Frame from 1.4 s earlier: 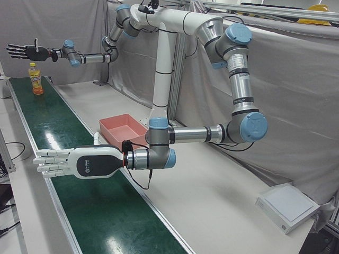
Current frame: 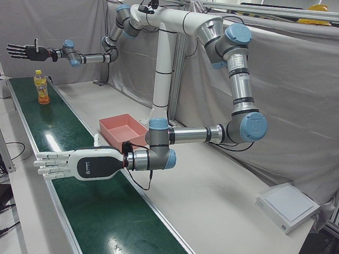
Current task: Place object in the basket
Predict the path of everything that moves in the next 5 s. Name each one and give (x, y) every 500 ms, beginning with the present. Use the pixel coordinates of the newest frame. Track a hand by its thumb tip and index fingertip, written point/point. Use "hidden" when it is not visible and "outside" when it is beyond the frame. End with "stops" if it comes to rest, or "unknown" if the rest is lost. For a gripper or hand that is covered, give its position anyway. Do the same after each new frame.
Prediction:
yellow-capped drink bottle: (41, 88) (43, 92) (46, 95) (49, 99) (51, 103) (54, 107) (57, 112) (61, 117) (65, 122) (69, 128) (73, 129)
right robot hand: (97, 134)/(37, 155) (97, 134)/(37, 155) (97, 135)/(37, 157) (97, 136)/(37, 158) (96, 137)/(36, 158) (93, 135)/(32, 154) (90, 134)/(29, 150) (89, 129)/(31, 144) (87, 125)/(32, 138) (86, 121)/(33, 132) (87, 117)/(38, 125)

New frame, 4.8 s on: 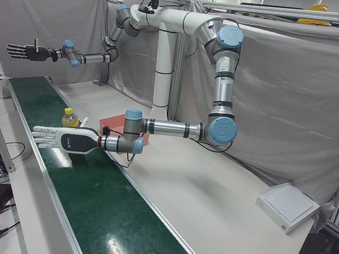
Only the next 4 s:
yellow-capped drink bottle: (71, 131) (74, 125) (77, 119) (84, 113) (99, 109) (114, 105) (117, 106) (121, 107) (123, 107)
right robot hand: (87, 118)/(33, 128) (87, 114)/(46, 120) (87, 110)/(59, 112) (92, 106)/(73, 105) (106, 102)/(89, 101) (120, 98)/(105, 97) (126, 98)/(103, 97) (131, 97)/(102, 97) (135, 97)/(101, 97)

